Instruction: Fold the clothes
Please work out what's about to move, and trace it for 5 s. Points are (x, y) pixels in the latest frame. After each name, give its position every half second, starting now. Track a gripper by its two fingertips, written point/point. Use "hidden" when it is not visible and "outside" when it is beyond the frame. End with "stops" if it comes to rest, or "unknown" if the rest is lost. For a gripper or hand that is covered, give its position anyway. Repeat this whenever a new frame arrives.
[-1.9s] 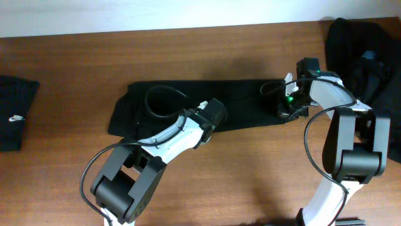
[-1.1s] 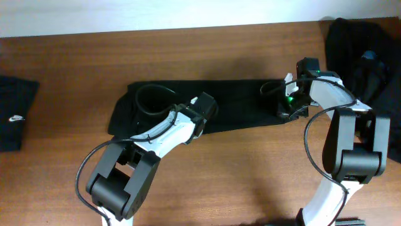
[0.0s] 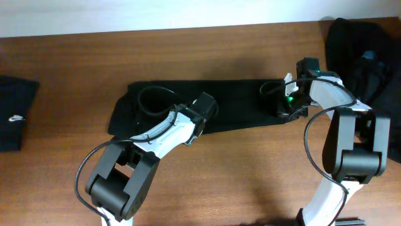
robot's left gripper: (171, 125)/(179, 131) (174, 127)/(176, 128) (173, 122)/(173, 122) (174, 107)/(174, 107) (170, 88)/(172, 91) (163, 77)/(179, 95) (153, 105)/(170, 123) (144, 95)/(164, 109) (132, 85)/(156, 97) (107, 58)/(137, 66) (144, 107)/(144, 107)

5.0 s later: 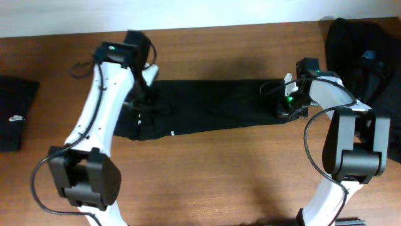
robot's left gripper: (144, 107)/(144, 107) (158, 134)/(158, 134) (156, 123)/(156, 123) (155, 125)/(155, 125) (150, 117)/(150, 117) (148, 94)/(148, 94) (161, 108)/(161, 108) (164, 119)/(164, 119) (162, 109)/(162, 109) (150, 85)/(150, 85) (163, 100)/(163, 100)

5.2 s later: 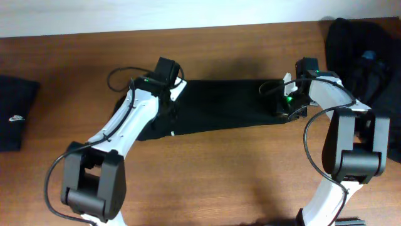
robot's left gripper: (167, 110)/(167, 110) (167, 115)/(167, 115) (162, 100)/(162, 100) (142, 93)/(142, 93) (154, 77)/(154, 77) (169, 99)/(169, 99) (172, 91)/(172, 91) (160, 83)/(160, 83) (164, 108)/(164, 108) (170, 102)/(170, 102) (173, 94)/(173, 94)

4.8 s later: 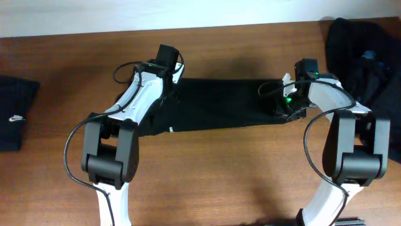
robot's left gripper: (173, 95)/(173, 95) (173, 96)/(173, 96) (162, 86)/(164, 87) (150, 115)/(158, 115) (148, 89)/(160, 90) (154, 107)/(165, 107) (152, 110)/(163, 110) stops
robot's right gripper: (272, 115)/(281, 117) (271, 115)/(281, 117) (268, 115)/(281, 117) (268, 115)/(281, 117) (274, 95)/(299, 98) (284, 90)/(313, 92) (278, 102)/(303, 102) (273, 101)/(297, 100) (270, 99)/(289, 99) (269, 102)/(279, 103) (266, 102)/(275, 103)

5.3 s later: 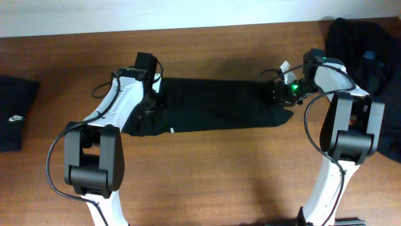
black garment with white tag: (202, 104) (202, 104) (211, 104) (219, 103) (223, 103) (212, 103) (202, 103) (196, 103) stops
robot's left gripper: (153, 110)/(164, 110) (152, 102)/(163, 102) (149, 101)/(160, 101) (121, 97)/(132, 94) (103, 101)/(116, 97) (99, 103)/(120, 96) (98, 104)/(120, 97) (98, 105)/(121, 98) (98, 107)/(121, 100) (107, 102)/(122, 96) (153, 88)/(153, 88)
robot's right gripper: (266, 102)/(270, 103) (273, 103)/(273, 103) (294, 105)/(294, 106) (311, 93)/(312, 93) (281, 94)/(282, 94) (245, 87)/(245, 87) (209, 83)/(210, 83) (184, 87)/(185, 87) (166, 93)/(184, 94) (158, 93)/(184, 92) (209, 90)/(225, 92)

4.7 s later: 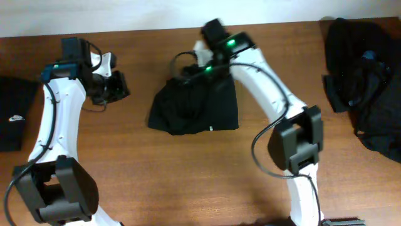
robot's left gripper: (129, 92)/(129, 92) (158, 90)/(158, 90) (173, 91)/(173, 91) (188, 94)/(188, 94) (195, 96)/(195, 96) (196, 103)/(196, 103) (180, 110)/(180, 110) (168, 97)/(168, 97) (179, 90)/(179, 90) (179, 101)/(179, 101) (170, 95)/(170, 95)
robot's right gripper: (180, 90)/(202, 91) (213, 94)/(230, 94) (223, 101)/(223, 101) (221, 106)/(221, 106) (226, 109)/(226, 109) (228, 107)/(228, 107) (228, 108)/(229, 107) (228, 108)/(229, 108) (228, 109)/(230, 108) (232, 113)/(235, 113) (233, 113)/(237, 113)

